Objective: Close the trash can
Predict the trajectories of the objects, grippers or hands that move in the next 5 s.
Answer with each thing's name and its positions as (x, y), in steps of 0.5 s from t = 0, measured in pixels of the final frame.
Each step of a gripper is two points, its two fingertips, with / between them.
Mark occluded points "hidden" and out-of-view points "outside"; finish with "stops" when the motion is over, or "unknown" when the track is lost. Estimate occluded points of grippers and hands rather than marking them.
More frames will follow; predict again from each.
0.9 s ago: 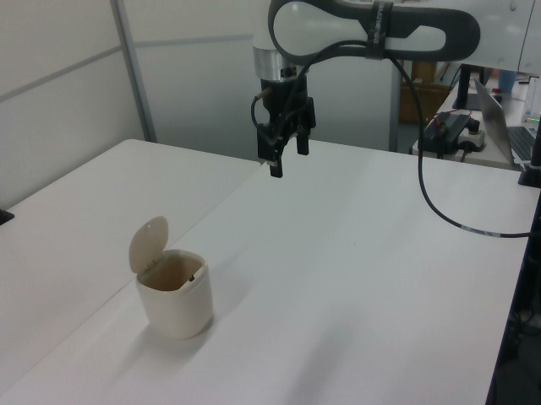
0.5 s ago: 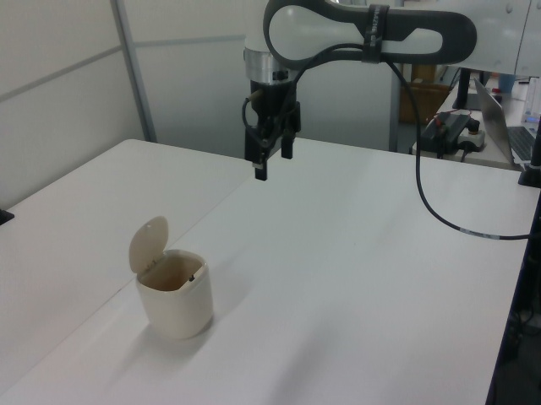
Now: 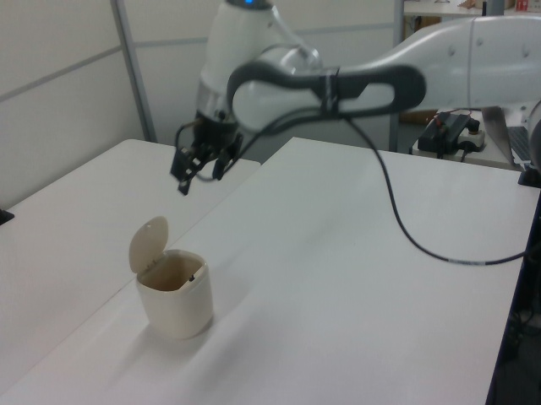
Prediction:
gripper: (215, 180)/(183, 194) (175, 199)/(151, 209) (143, 177)/(139, 179) (126, 191)/(125, 191) (120, 210)/(120, 211) (131, 247)/(131, 248) (154, 246)/(154, 246) (181, 266)/(180, 267) (189, 278)/(188, 278) (182, 251)/(181, 251) (217, 191)/(205, 199)

